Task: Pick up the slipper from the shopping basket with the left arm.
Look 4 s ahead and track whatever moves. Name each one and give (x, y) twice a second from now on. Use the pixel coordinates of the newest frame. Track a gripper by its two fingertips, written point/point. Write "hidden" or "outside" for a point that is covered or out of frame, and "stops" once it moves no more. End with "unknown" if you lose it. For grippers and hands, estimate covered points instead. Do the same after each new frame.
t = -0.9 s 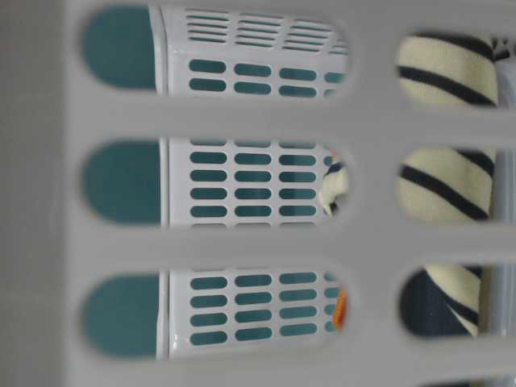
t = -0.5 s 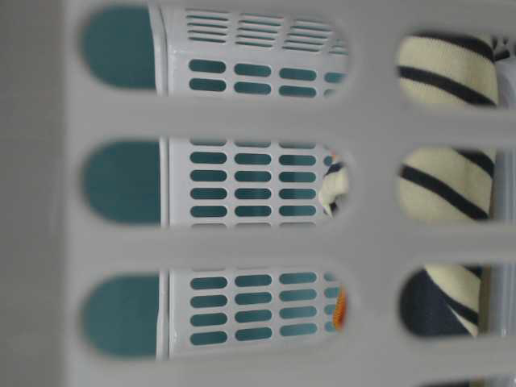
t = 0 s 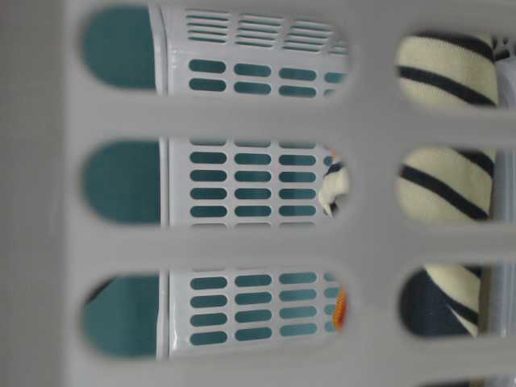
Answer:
cream and navy striped slipper: (423, 185) (423, 185) (418, 185) (374, 183) (309, 178) (246, 182) (187, 197) (129, 212) (93, 222)
black robot gripper: (123, 268)/(105, 242) (272, 186)/(251, 157) (366, 158)/(350, 131) (353, 172)/(344, 160) (294, 191)/(289, 197) (260, 202)/(256, 219) outside outside outside

